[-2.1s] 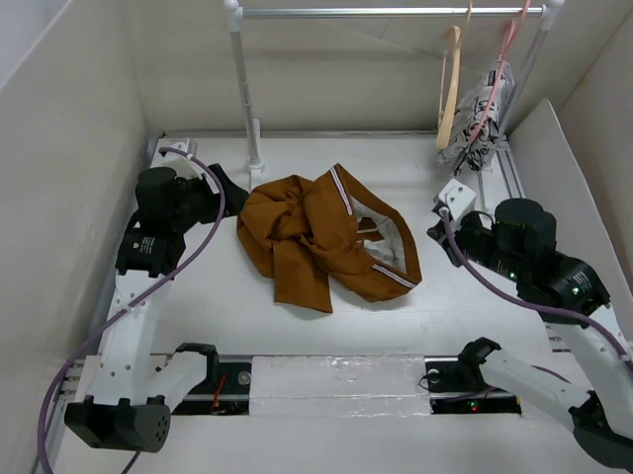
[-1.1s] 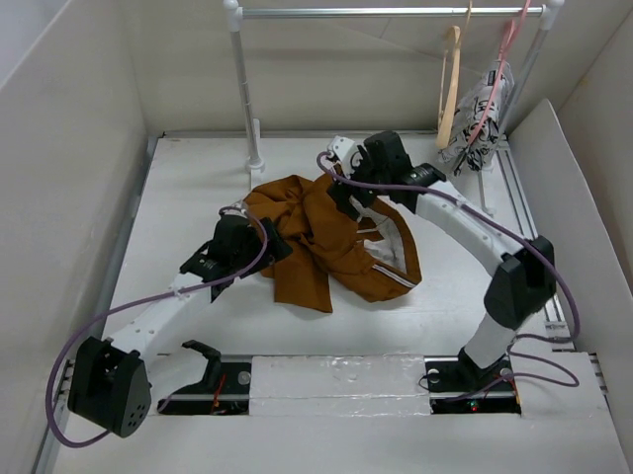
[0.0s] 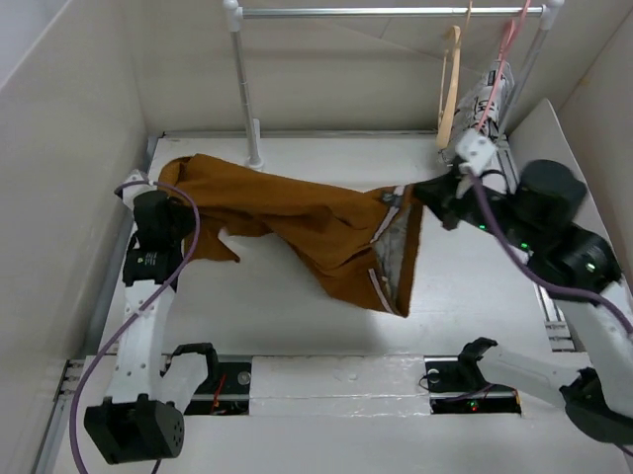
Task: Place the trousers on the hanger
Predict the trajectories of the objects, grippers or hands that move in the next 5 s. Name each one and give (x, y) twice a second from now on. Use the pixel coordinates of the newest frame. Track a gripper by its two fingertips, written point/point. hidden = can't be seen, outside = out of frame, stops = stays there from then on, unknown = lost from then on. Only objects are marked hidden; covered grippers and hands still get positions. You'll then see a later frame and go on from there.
brown trousers: (310, 227) (343, 244) (336, 242) (336, 242) (331, 242) (327, 264) (327, 264) (327, 264) (327, 264) (327, 262) (334, 260)
robot's left gripper: (184, 214)/(186, 212) (176, 236)/(206, 217) (204, 241)/(207, 239) (223, 261)/(249, 241) (197, 187)/(198, 185) (185, 200)/(213, 183) (195, 238)/(223, 215) (221, 246)/(243, 226) (229, 239)/(244, 223) (237, 227)/(238, 225) (214, 234)/(216, 232)
robot's right gripper: (411, 182)/(411, 182) (466, 215)/(490, 213) (397, 277)/(407, 267) (353, 302)/(366, 280) (359, 287)/(359, 287) (370, 319)/(380, 296) (435, 248)/(460, 244) (435, 247)/(454, 248) (430, 249)/(447, 249) (429, 238)/(429, 238) (467, 204)/(468, 204)

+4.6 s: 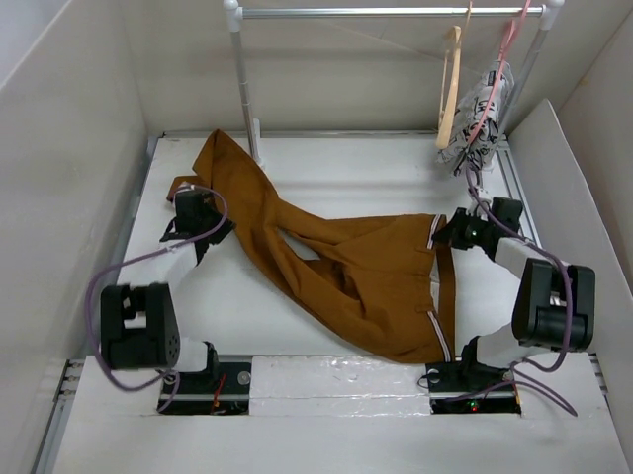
brown trousers: (327, 261) (336, 260) (342, 259) (352, 263) (372, 268) (382, 270) (376, 273) (367, 276) stops
robot's left gripper: (232, 225)/(233, 223) (223, 247)/(224, 246) (196, 219)/(218, 196) (235, 238)/(262, 224) (273, 227)/(307, 225) (275, 241)/(305, 238) (232, 241)/(235, 239) (164, 246)/(185, 221) (241, 229)/(257, 228) (236, 231)/(248, 231) (230, 213)/(232, 213)
robot's right gripper: (434, 235)/(434, 235) (463, 206)/(477, 209) (451, 248)/(472, 253) (455, 259)/(455, 259) (504, 234)/(523, 242) (431, 265)/(445, 265) (395, 288)/(408, 279) (397, 287)/(397, 287) (399, 275)/(404, 269) (401, 279)/(407, 273) (403, 282)/(410, 276)

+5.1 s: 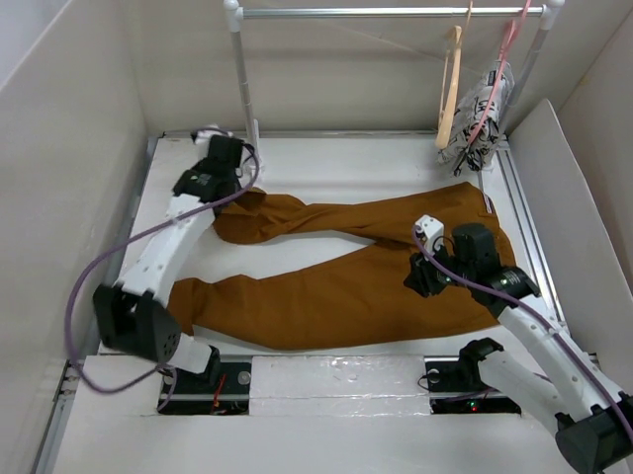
robot's left gripper: (224, 192)/(226, 191) (180, 177)/(181, 175) (153, 178)/(155, 174) (177, 244)/(193, 222) (226, 239)/(239, 234) (219, 249)/(235, 244) (215, 243)/(217, 242) (159, 157)/(161, 155) (159, 136)/(161, 134) (161, 111)/(163, 109) (140, 162)/(141, 159)
robot's right gripper: (404, 282)/(411, 275) (401, 270)/(408, 263) (392, 254)/(400, 245) (384, 261)/(390, 254) (382, 268)/(390, 259) (382, 267)/(391, 257) (383, 266)/(392, 256) (387, 269)/(395, 259) (401, 253)/(401, 253) (416, 244)/(416, 244) (411, 246)/(411, 246)

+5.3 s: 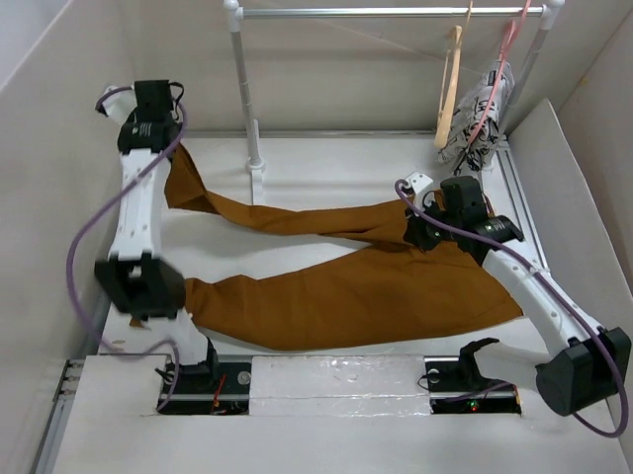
robot's left gripper: (164, 140)/(166, 137) (159, 156)/(173, 132) (252, 219)/(281, 206) (265, 236)/(291, 225) (278, 230)/(280, 230) (272, 176)/(273, 176) (241, 256)/(264, 242) (219, 270)/(226, 242) (223, 251)/(224, 249) (200, 200)/(201, 198) (226, 176)/(230, 172)
robot's right gripper: (404, 237)/(404, 237) (402, 245)/(411, 238) (374, 249)/(384, 239) (359, 239)/(361, 236) (366, 248)/(366, 248) (373, 259)/(373, 259) (371, 253)/(371, 253) (372, 259)/(372, 259) (374, 255)/(374, 255) (382, 255)/(382, 255) (374, 242)/(374, 242)

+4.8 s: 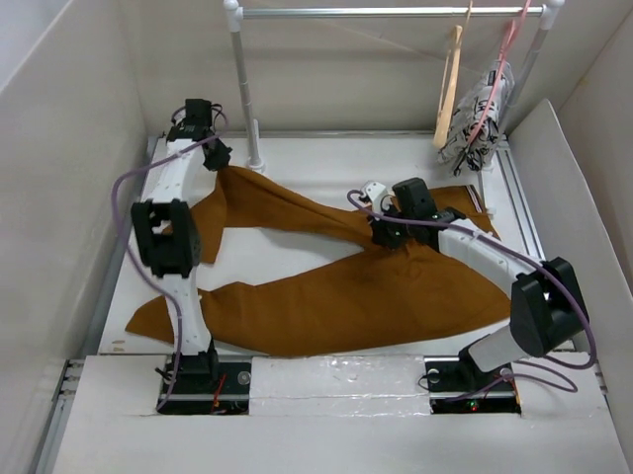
brown trousers: (352, 275) (352, 276) (352, 276) (352, 276) (354, 276) (365, 269) (368, 267) (368, 267) (368, 266) (363, 263) (361, 263)
robot's left gripper: (223, 164)/(225, 163) (199, 188)/(221, 172) (263, 240)/(289, 227) (282, 236)/(301, 225) (283, 236)/(285, 235) (279, 251)/(300, 243) (202, 255)/(216, 236) (208, 282)/(222, 265) (210, 277)/(212, 276) (183, 199)/(184, 197) (153, 204)/(171, 181)
robot's right gripper: (376, 241)/(376, 241) (381, 259)/(388, 251) (461, 221)/(483, 221) (476, 221)/(496, 228) (474, 231)/(474, 231) (517, 202)/(535, 210) (443, 206)/(443, 206) (383, 248)/(389, 243) (386, 240)/(392, 235) (386, 244)/(392, 239) (389, 253)/(389, 253)

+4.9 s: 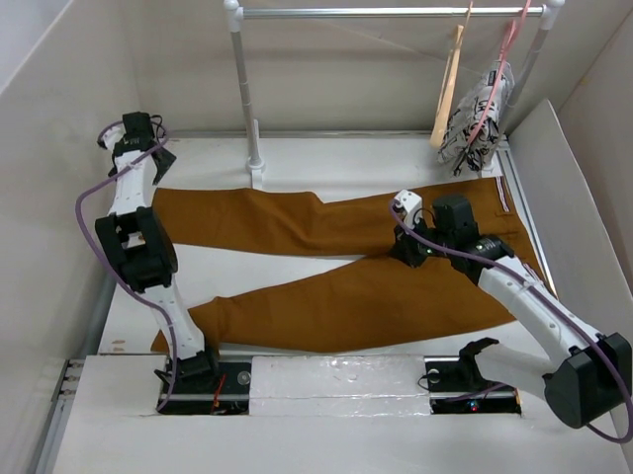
brown trousers: (361, 263) (361, 262) (359, 258) (359, 258) (359, 258) (359, 258) (359, 258) (359, 260) (350, 249) (345, 244) (345, 244)
robot's left gripper: (148, 193)/(166, 170) (176, 258)/(191, 236) (176, 242)/(177, 240) (176, 193)/(194, 173) (164, 176)/(182, 158) (179, 206)/(197, 189) (177, 221)/(198, 204) (182, 230)/(203, 214) (186, 232)/(207, 218) (197, 245)/(220, 235) (206, 263)/(224, 257)
robot's right gripper: (389, 252)/(389, 252) (389, 259)/(401, 247) (461, 233)/(481, 232) (331, 276)/(333, 271) (250, 319)/(250, 298) (263, 276)/(263, 276) (272, 258)/(276, 243) (264, 301)/(264, 301) (275, 251)/(275, 251) (283, 227)/(284, 225) (291, 279)/(292, 273)

